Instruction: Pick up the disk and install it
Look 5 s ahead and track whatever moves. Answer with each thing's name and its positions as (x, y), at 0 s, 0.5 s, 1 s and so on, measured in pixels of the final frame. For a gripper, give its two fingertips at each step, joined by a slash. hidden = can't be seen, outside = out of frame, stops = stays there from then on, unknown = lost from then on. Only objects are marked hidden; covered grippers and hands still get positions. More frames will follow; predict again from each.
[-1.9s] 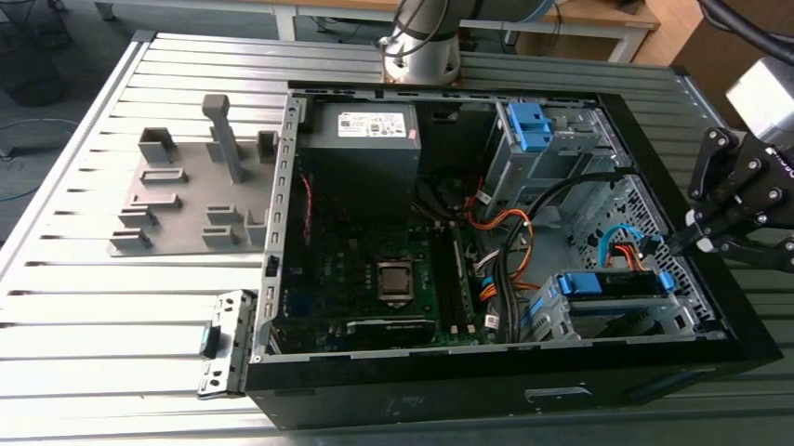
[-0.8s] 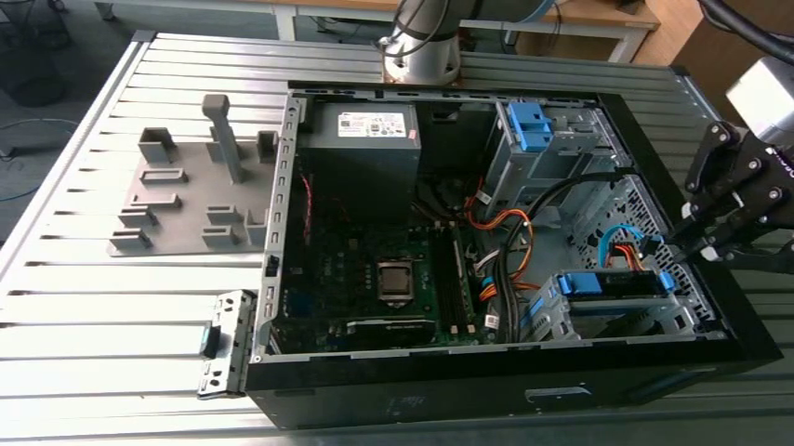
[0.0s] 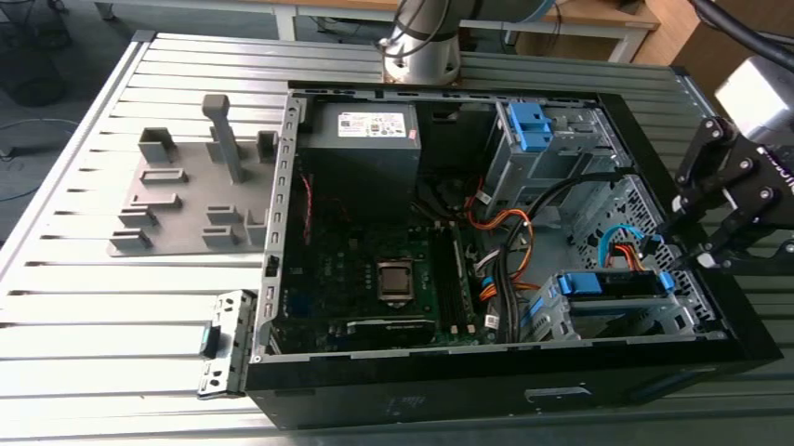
gripper: (667, 232)/(682, 264) (653, 232)/(668, 264) (647, 232)/(661, 264) (647, 232)/(661, 264) (647, 232)/(661, 264) (648, 234)/(660, 262) (652, 245)/(655, 251) (653, 248)/(654, 248) (652, 246)/(654, 250) stops

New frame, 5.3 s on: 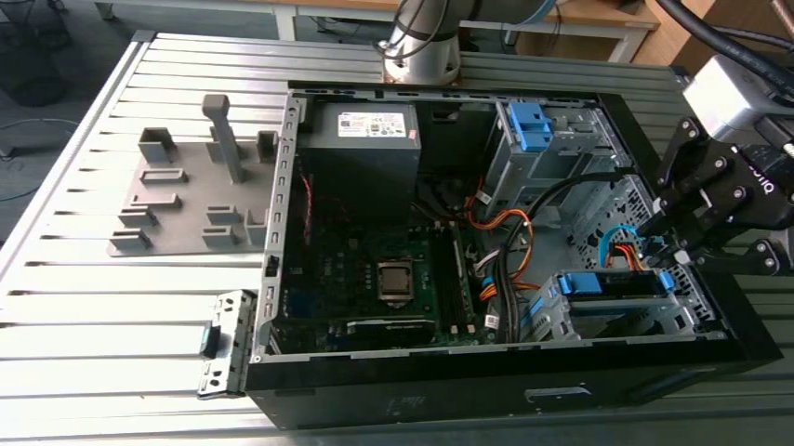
gripper: (649, 237)/(658, 259) (648, 234)/(659, 262) (643, 238)/(655, 265) (643, 238)/(655, 266) (644, 241)/(653, 264) (647, 249)/(650, 255) (647, 249)/(649, 255) (646, 253)/(649, 259) (641, 255)/(643, 261) (637, 258)/(639, 265) (633, 264)/(636, 270)

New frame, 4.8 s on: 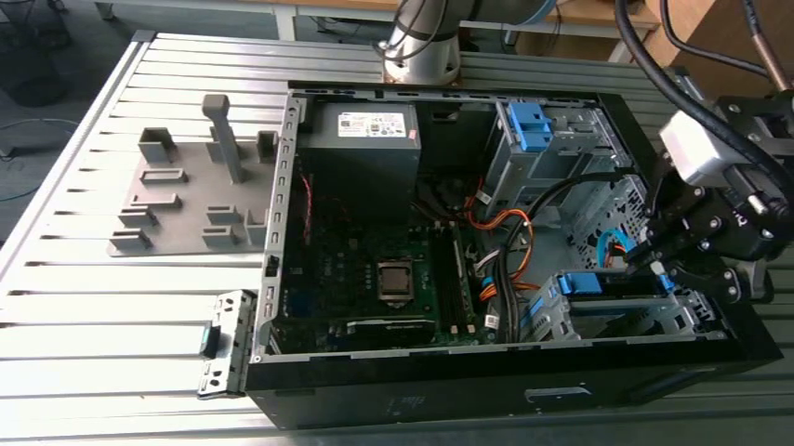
gripper: (635, 262)/(637, 268) (631, 263)/(633, 270) (628, 263)/(630, 269) (626, 265)/(629, 271) (625, 267)/(627, 273) (624, 269)/(626, 275) (622, 270)/(624, 276) (618, 271)/(620, 277) (617, 271)/(619, 277) (620, 268)/(622, 274) (622, 265)/(624, 271)

